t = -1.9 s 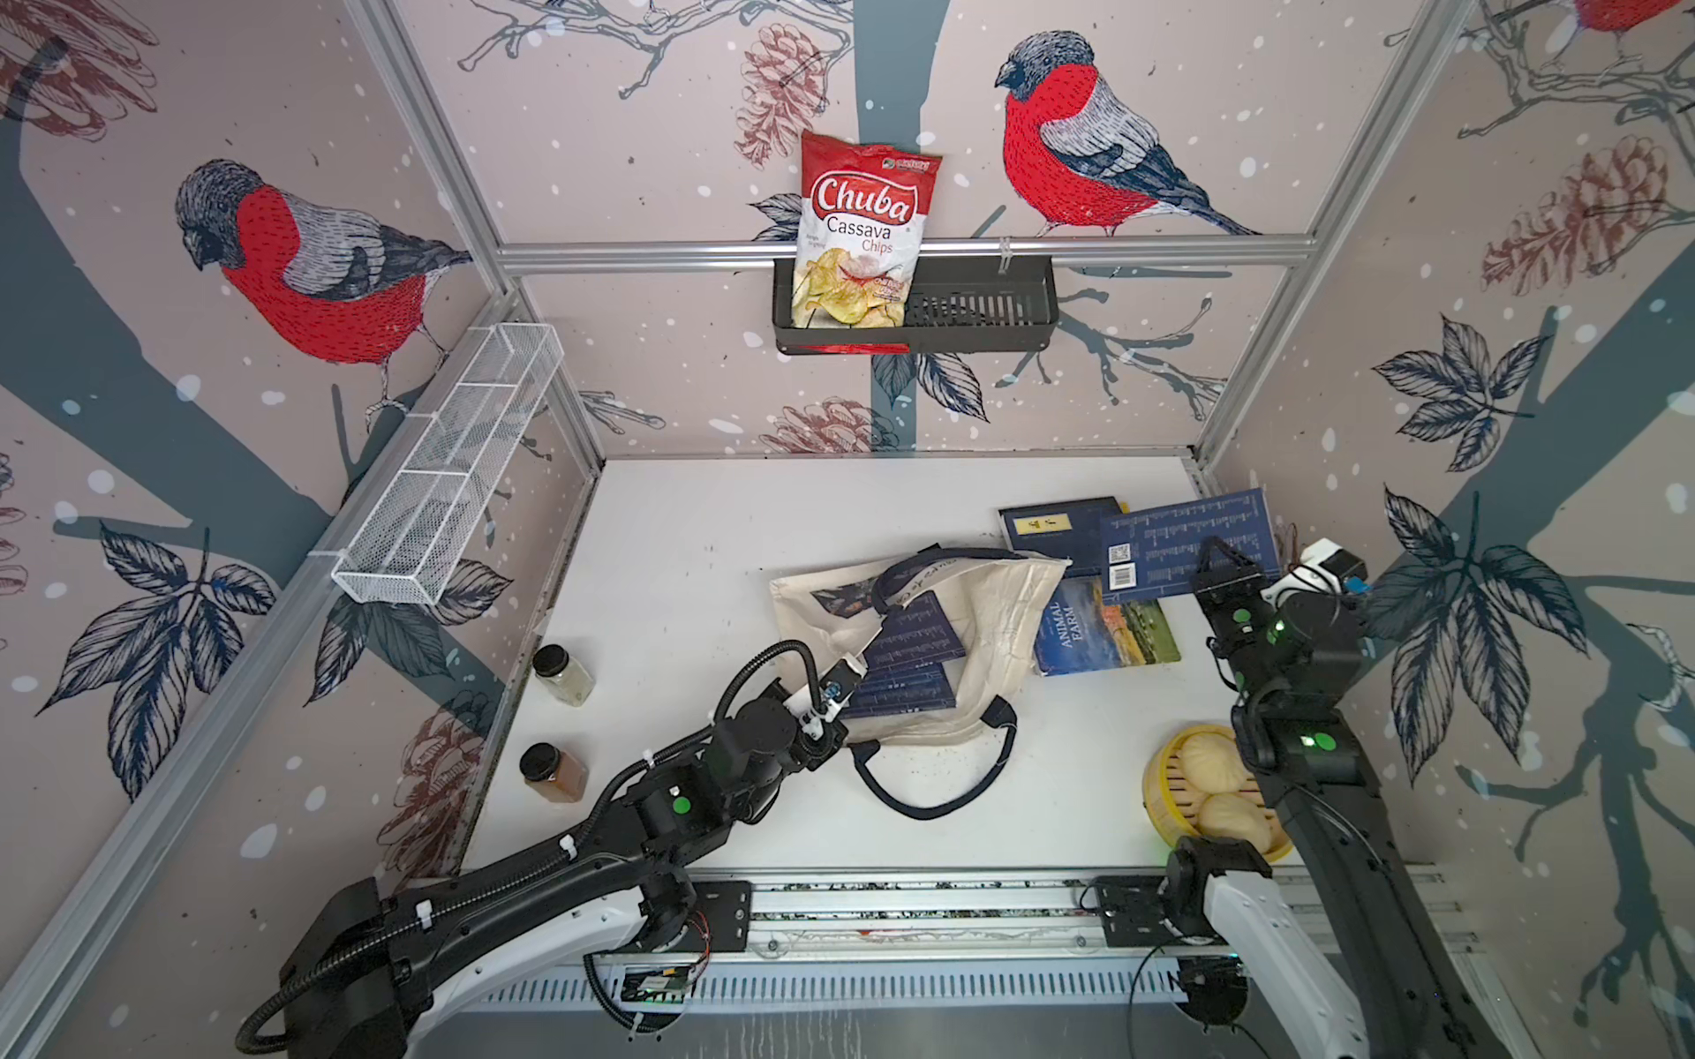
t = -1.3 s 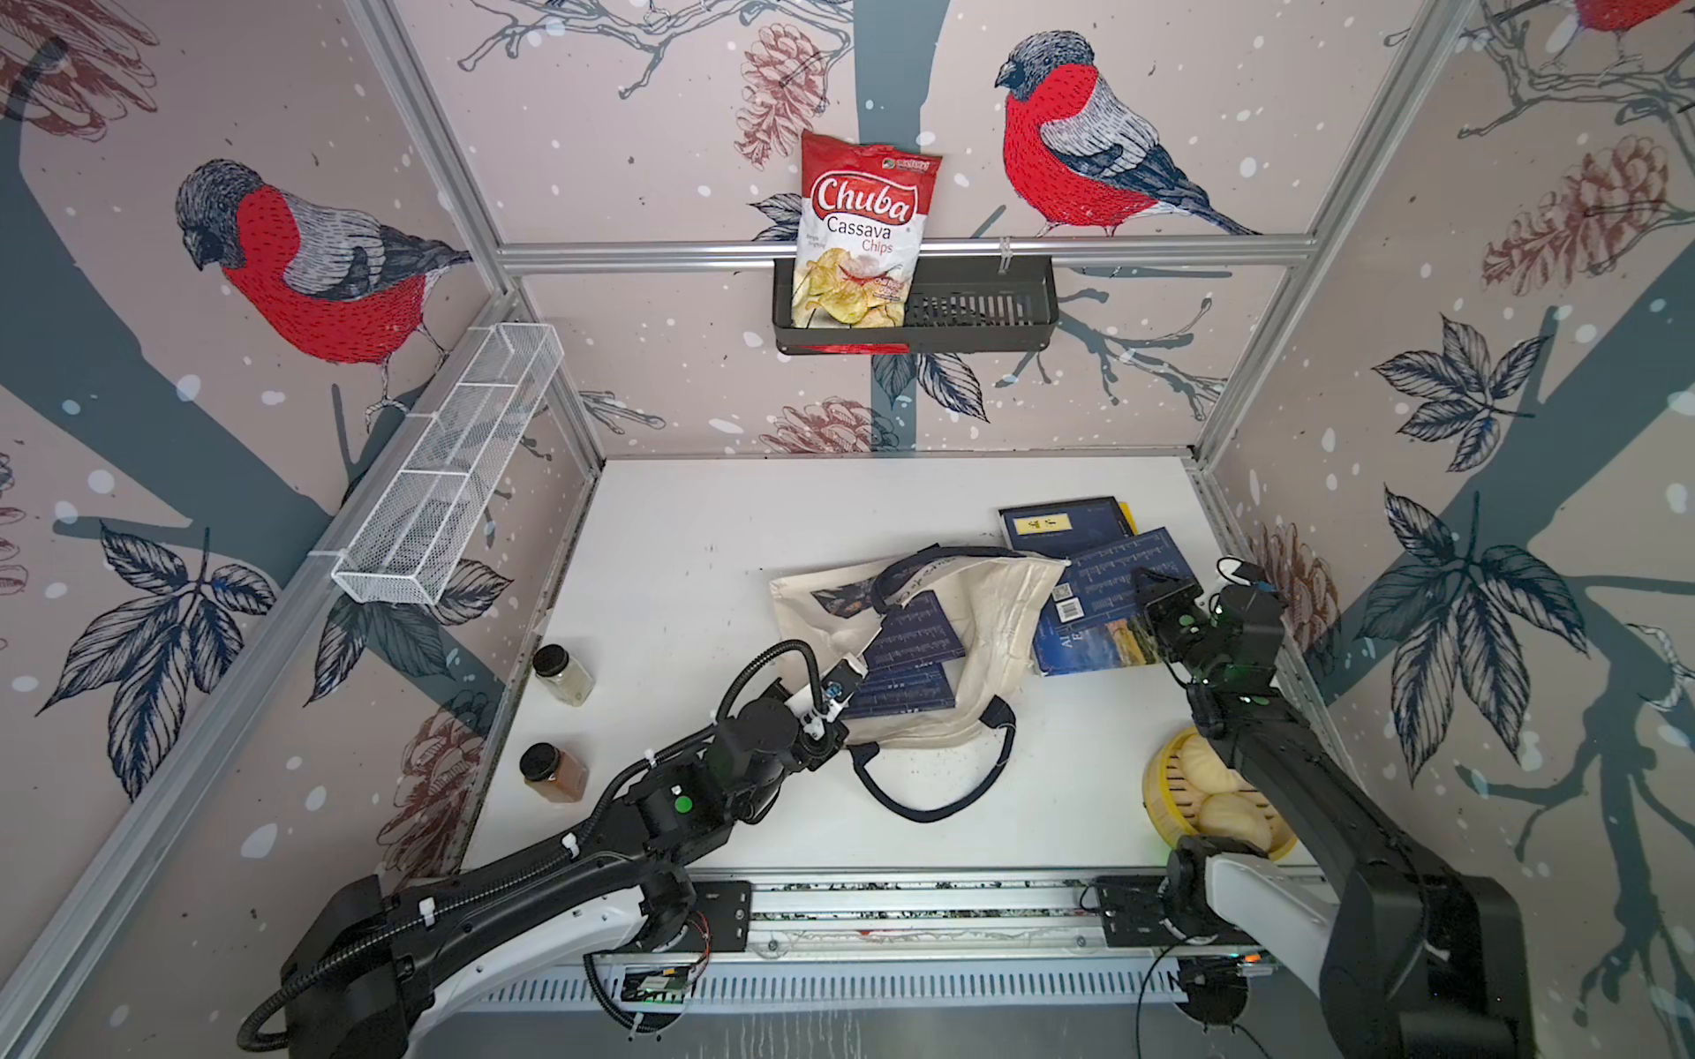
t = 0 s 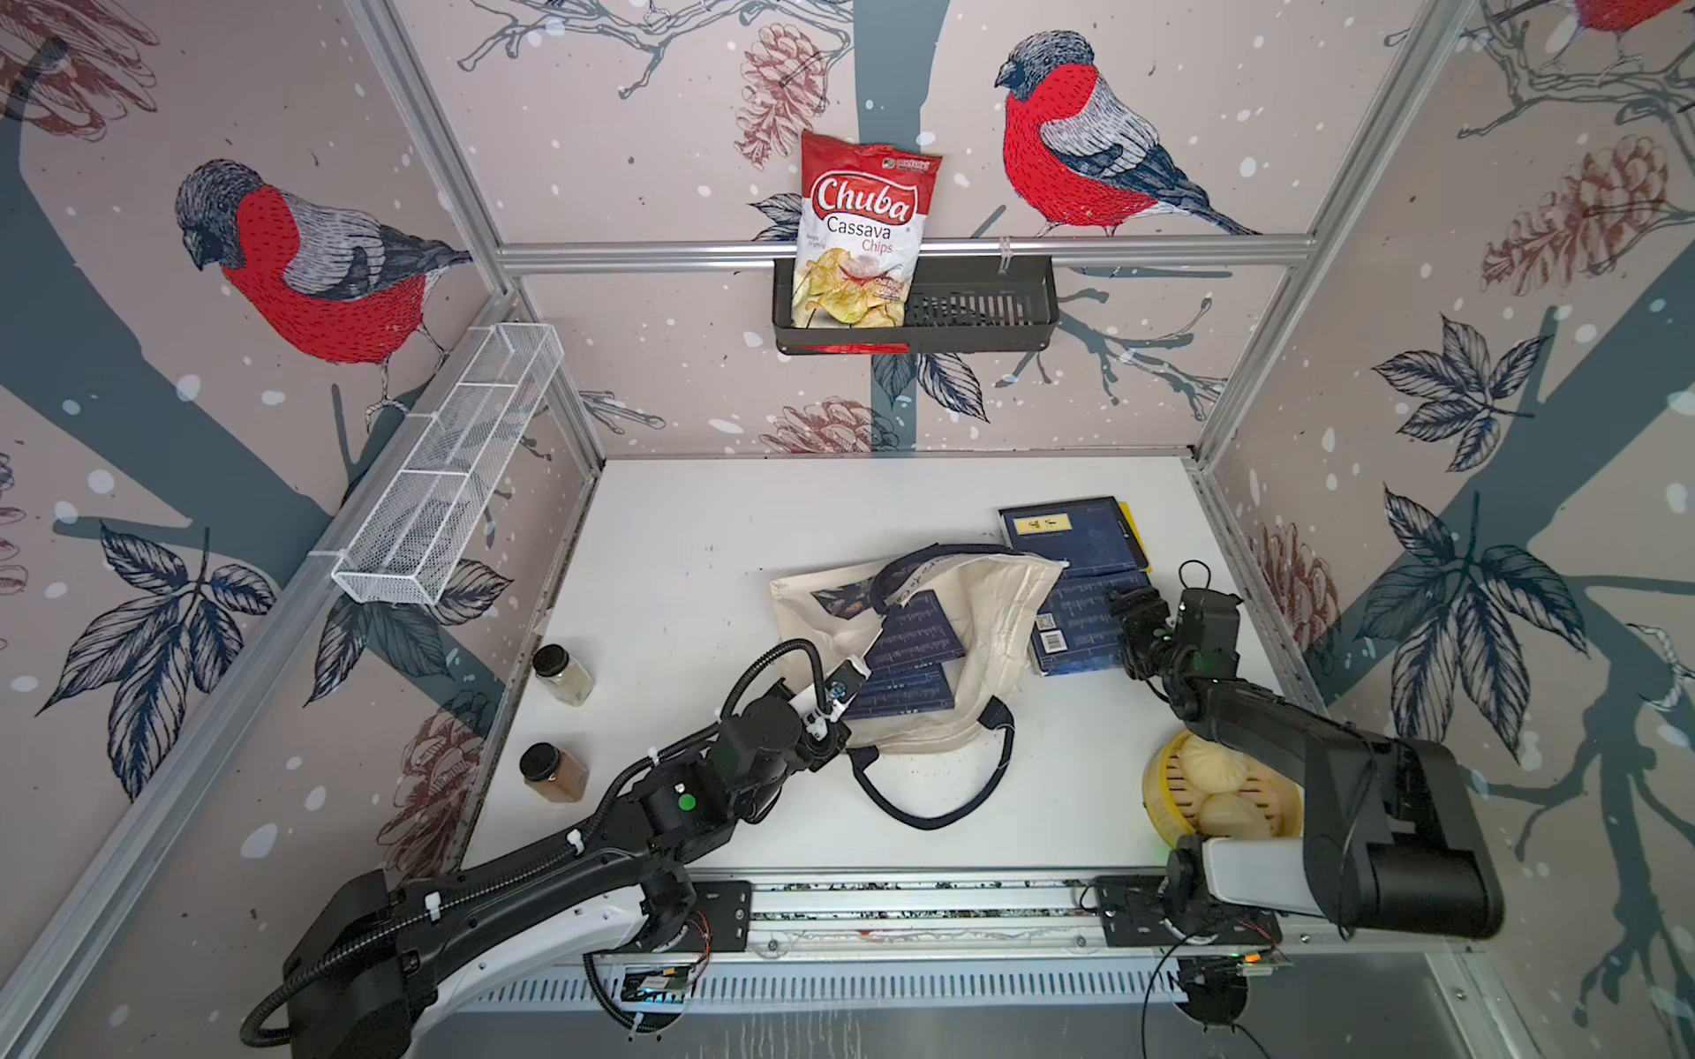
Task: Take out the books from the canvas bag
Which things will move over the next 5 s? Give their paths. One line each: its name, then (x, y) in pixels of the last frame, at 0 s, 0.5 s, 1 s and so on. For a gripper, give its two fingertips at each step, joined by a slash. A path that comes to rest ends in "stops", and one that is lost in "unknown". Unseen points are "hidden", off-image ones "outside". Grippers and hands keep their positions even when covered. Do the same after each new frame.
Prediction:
robot's right gripper: (1107, 591)/(1118, 632) (1112, 594)/(1127, 650) (1120, 599)/(1138, 661) (1077, 570)/(1102, 618) (966, 622)/(1001, 648) (923, 639)/(964, 659) (905, 650)/(947, 671) (883, 663)/(924, 690) (897, 649)/(929, 678) (895, 643)/(919, 665) (886, 619)/(912, 644)

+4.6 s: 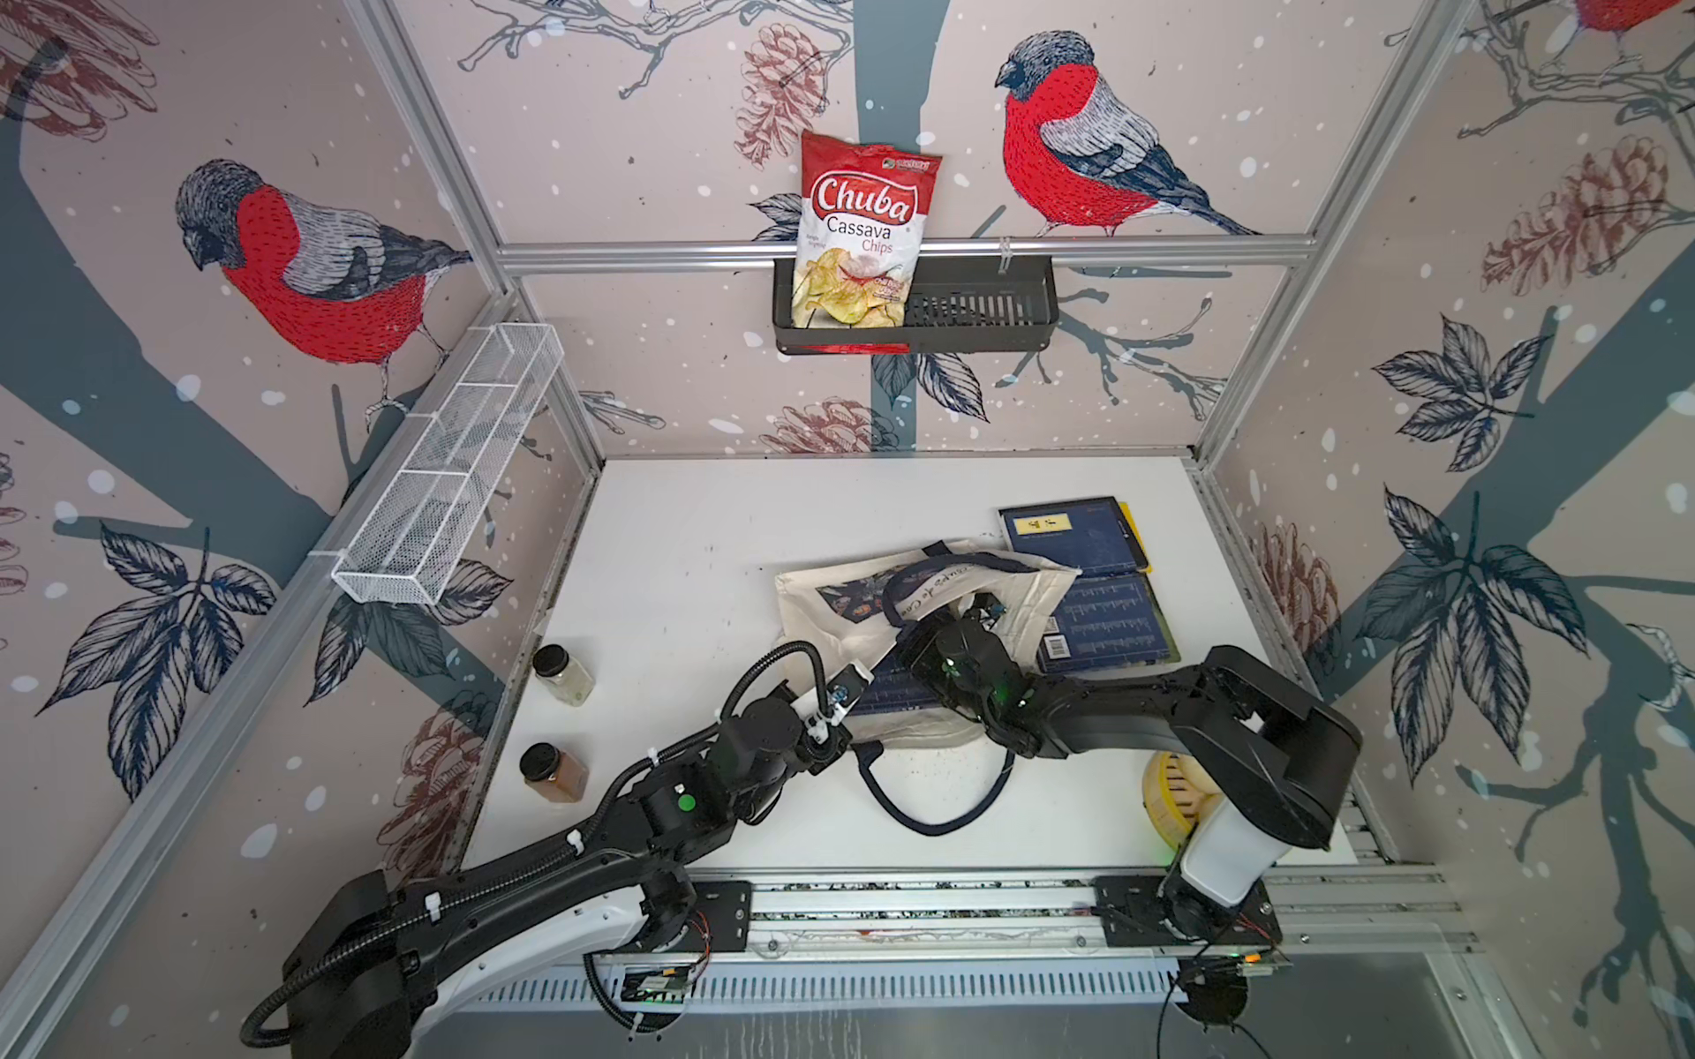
purple-navy book with QR code: (906, 638) (906, 638) (906, 638) (905, 638) (903, 636) (902, 634) (902, 633) (908, 634) (918, 639) (949, 630) (1025, 576)
robot's right gripper: (893, 631)/(916, 652) (882, 629)/(910, 655) (895, 628)/(918, 656) (895, 621)/(910, 639) (894, 601)/(909, 618) (878, 600)/(889, 613) (884, 602)/(888, 607) (886, 604)/(889, 606) (902, 606)/(906, 608) (948, 614)/(953, 616) (1023, 571)/(1028, 572)

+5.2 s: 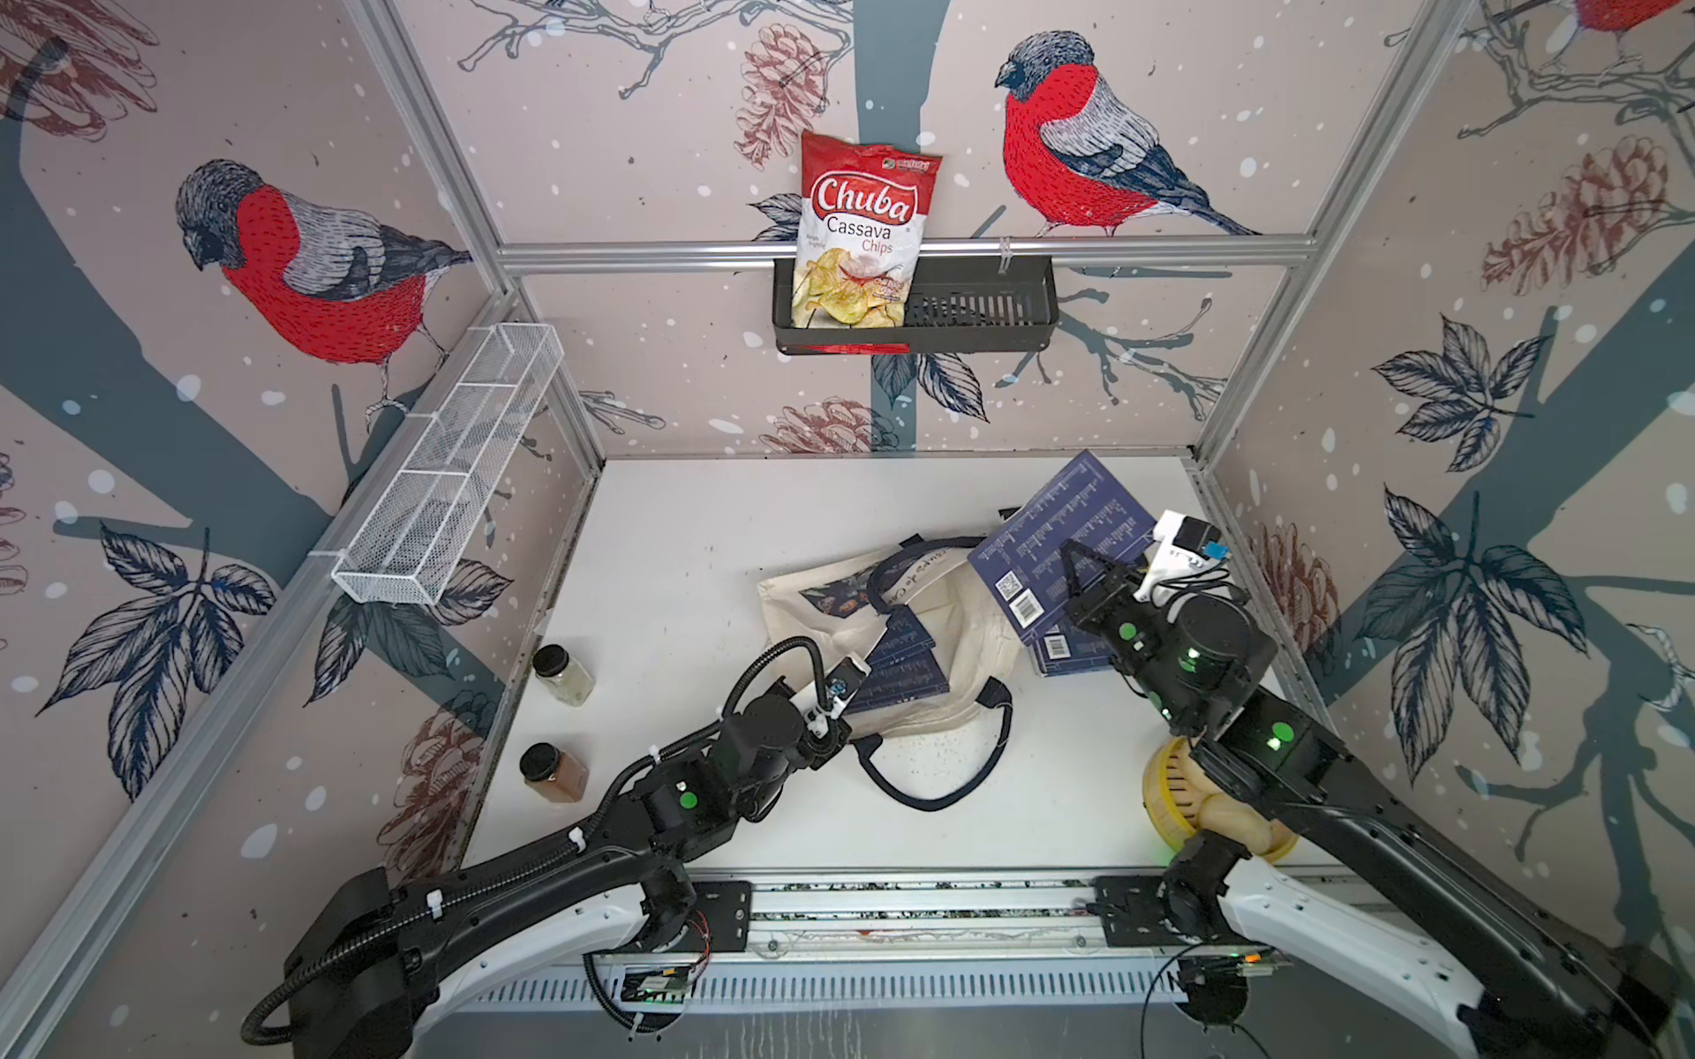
purple-navy book with QR code: (1065, 545) (1127, 514) (1136, 506) (1104, 514) (1082, 524) (1070, 535) stops
robot's right gripper: (1065, 543)/(1069, 545) (1160, 497)/(1162, 501) (1140, 498)/(1141, 503) (1108, 505)/(1109, 510) (1082, 509)/(1083, 514) (1078, 519)/(1079, 534) (1075, 528)/(1076, 557) (1081, 534)/(1081, 568) (1085, 527)/(1087, 566) (1086, 530)/(1089, 575) (1087, 534)/(1093, 586)

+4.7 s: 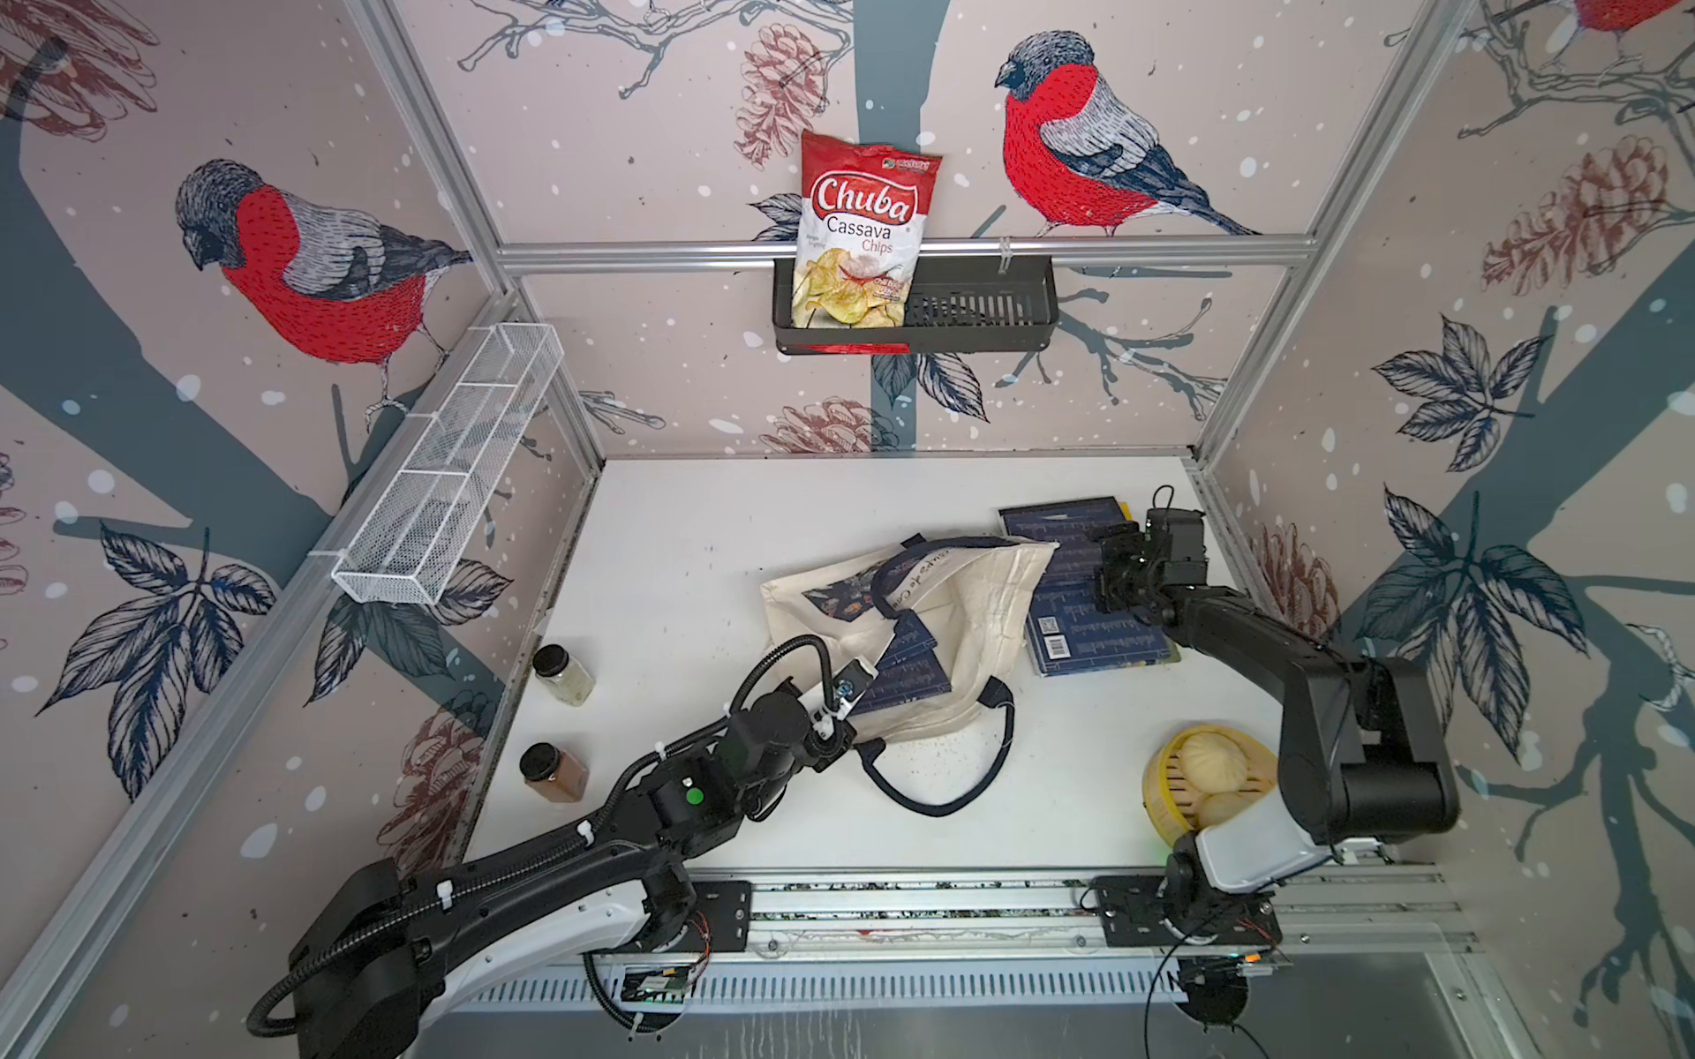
robot's right gripper: (1086, 530)/(1090, 578) (1088, 531)/(1094, 582) (1043, 557)/(1064, 592) (985, 611)/(1010, 641) (920, 642)/(951, 672) (886, 658)/(916, 689) (875, 645)/(894, 669) (871, 624)/(887, 646) (863, 612)/(877, 629) (851, 611)/(865, 628) (862, 613)/(865, 615)

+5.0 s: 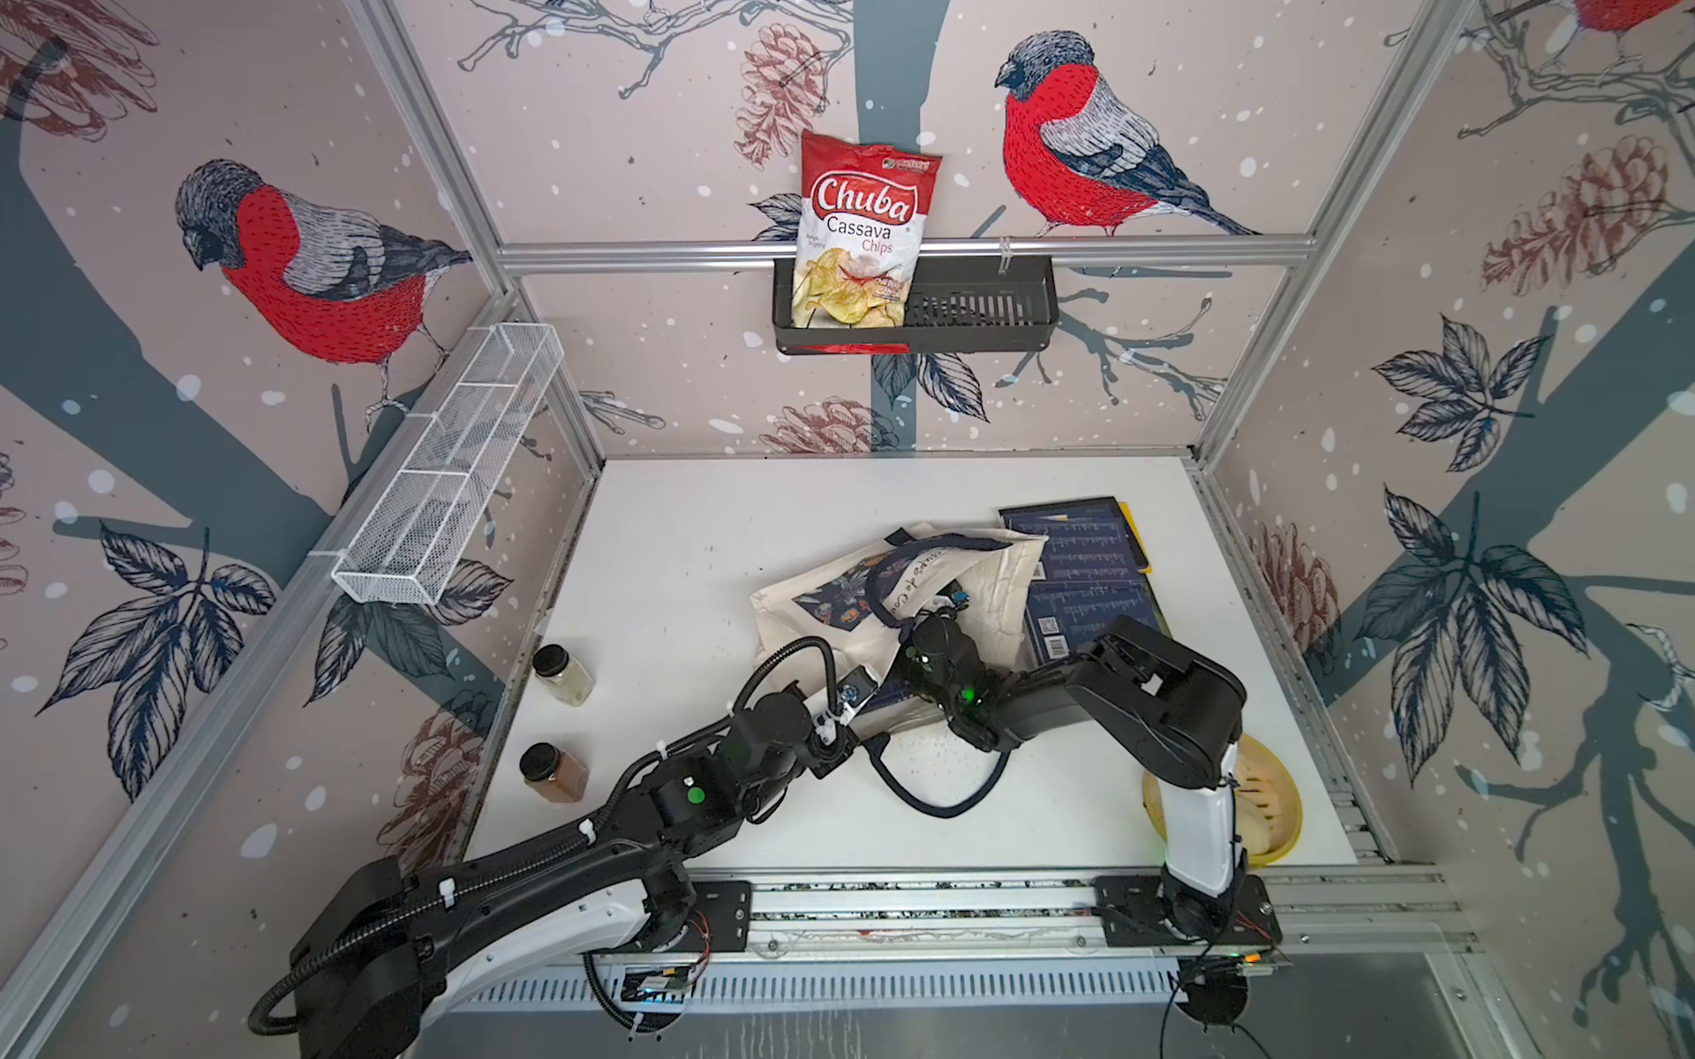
blue book with QR code: (885, 654) (898, 652) (920, 648) (992, 617) (1102, 572) (1153, 559) (1140, 578) (1122, 606) (1103, 620) stops
robot's right gripper: (863, 613)/(865, 615) (879, 618)/(883, 621) (913, 629)/(918, 631) (993, 593)/(998, 594) (1137, 534)/(1141, 538) (1162, 559)/(1164, 564) (1141, 577)/(1142, 582) (1133, 596)/(1135, 602) (1109, 619)/(1110, 625) stops

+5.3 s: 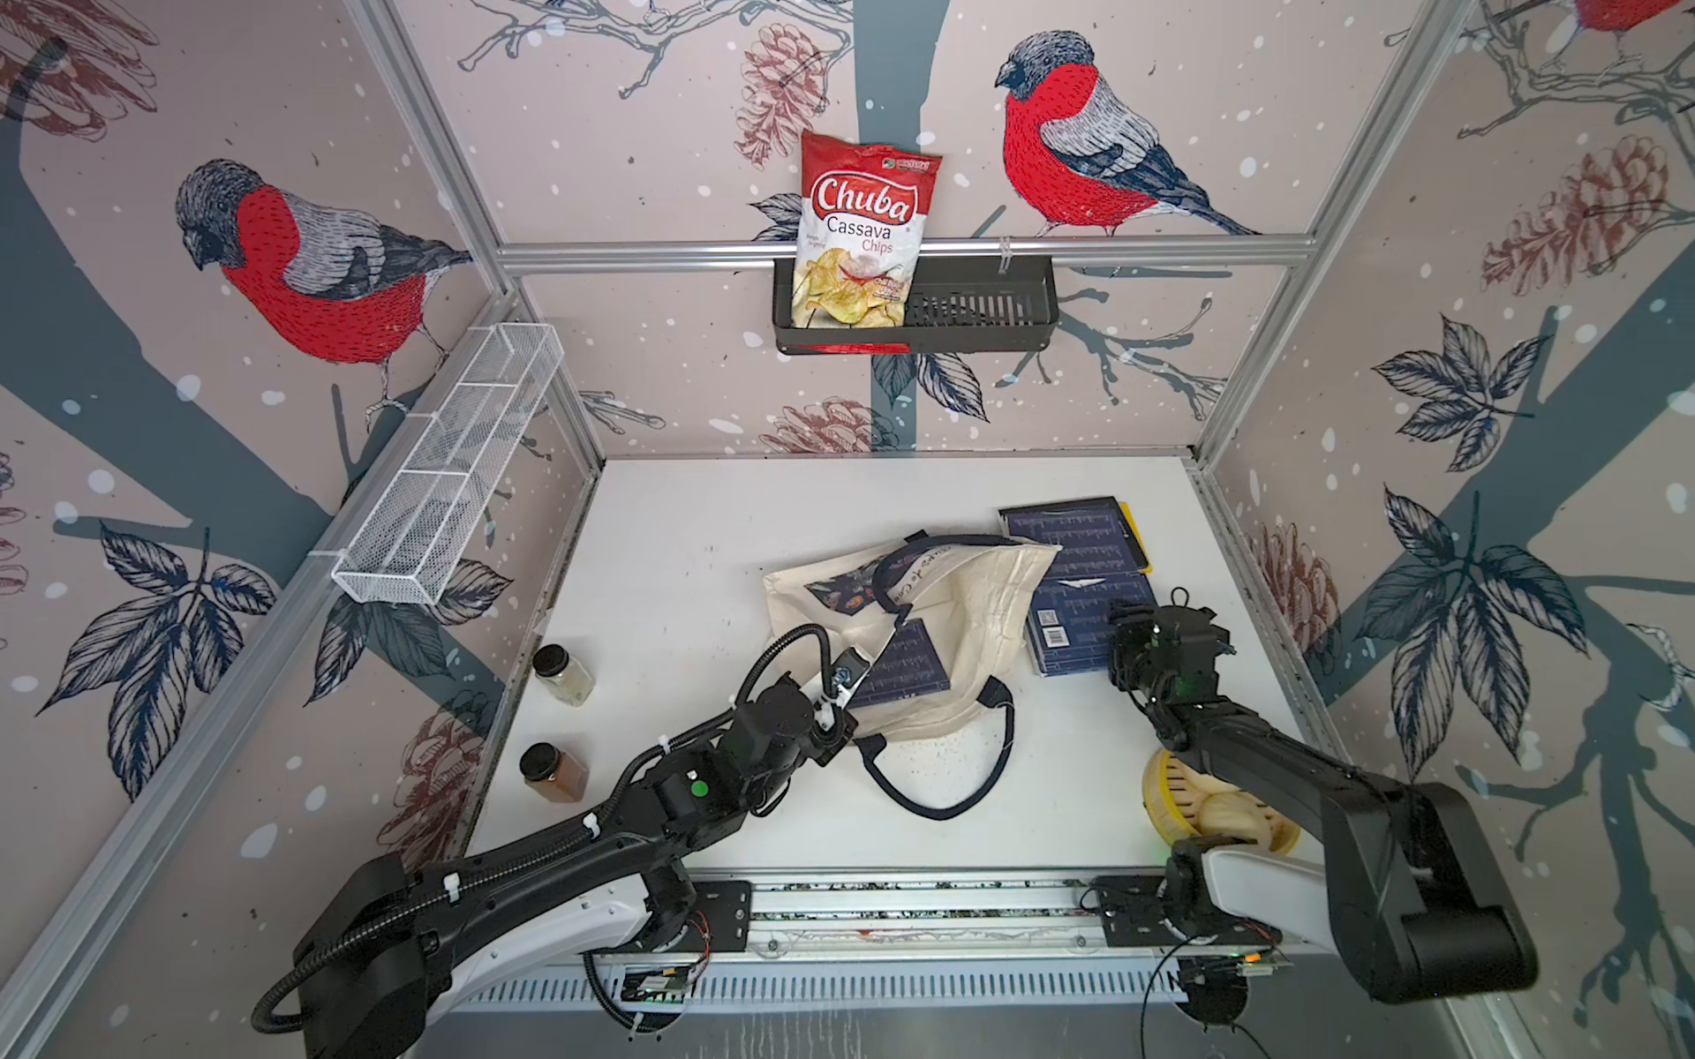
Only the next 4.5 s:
robot's right gripper: (1113, 601)/(1114, 639) (1129, 608)/(1134, 661) (1041, 583)/(1060, 624) (931, 638)/(960, 670) (908, 673)/(938, 708) (882, 682)/(908, 720) (873, 659)/(891, 695) (884, 637)/(895, 666) (881, 620)/(892, 645) (884, 611)/(891, 623)

